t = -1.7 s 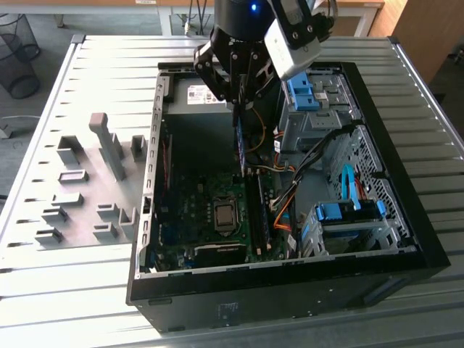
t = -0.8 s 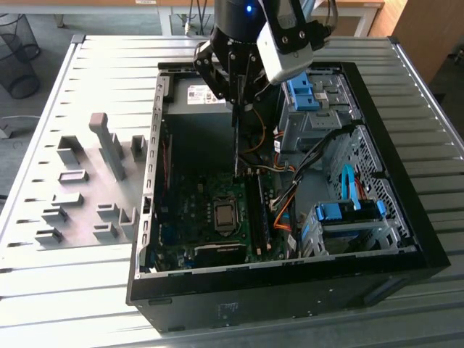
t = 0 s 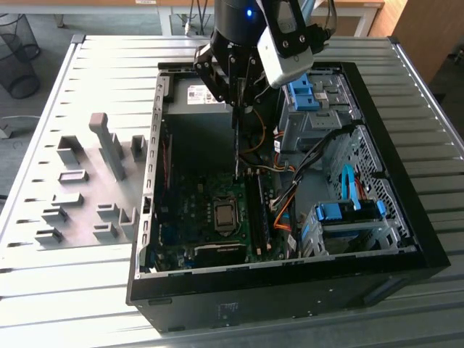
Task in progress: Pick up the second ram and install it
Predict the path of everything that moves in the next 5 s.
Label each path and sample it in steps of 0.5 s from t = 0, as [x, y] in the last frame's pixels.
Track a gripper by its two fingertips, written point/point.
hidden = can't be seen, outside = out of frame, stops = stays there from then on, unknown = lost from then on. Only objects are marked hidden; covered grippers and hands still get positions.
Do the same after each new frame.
blue RAM stick: [237, 143] [239, 144] [241, 146] [243, 148] [244, 150] [244, 152] [244, 153] [244, 155] stops
black two-finger gripper: [234, 130]/[240, 130] [236, 132]/[242, 132] [237, 133]/[243, 133] [239, 135]/[245, 135] [240, 138]/[246, 138] [241, 140]/[246, 140] [241, 141]/[246, 141] [241, 144]/[246, 144] stops

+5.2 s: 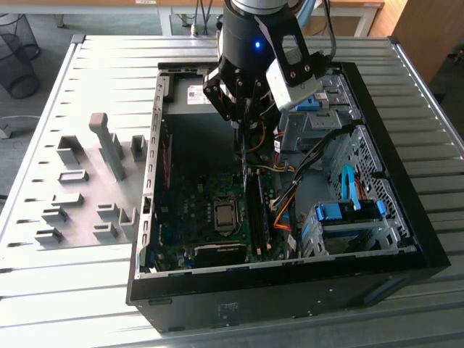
blue RAM stick: [244, 158] [245, 161] [246, 165] [248, 170] [250, 173] [253, 176] [254, 180] [254, 183] [254, 187] [254, 190] [253, 191]
black two-finger gripper: [241, 147]/[246, 147] [241, 150]/[247, 150] [242, 155]/[248, 155] [244, 159]/[250, 159] [247, 162]/[252, 162] [250, 165]/[255, 165] [250, 169]/[256, 169] [250, 173]/[256, 173] [250, 176]/[256, 176] [250, 179]/[256, 179] [250, 182]/[255, 182]

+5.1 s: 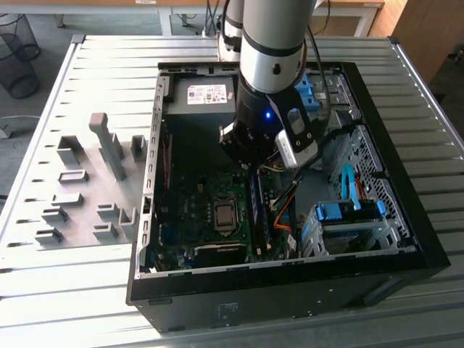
blue RAM stick: [253, 191] [253, 194] [254, 196] [254, 198] [254, 199] [254, 201] [254, 202] [254, 204] stops
black two-finger gripper: [249, 182]/[255, 182] [250, 185]/[256, 185] [250, 187]/[256, 187] [250, 189]/[256, 189] [250, 190]/[256, 190] [250, 192]/[256, 192] [250, 193]/[256, 193] [251, 195]/[256, 195] stops

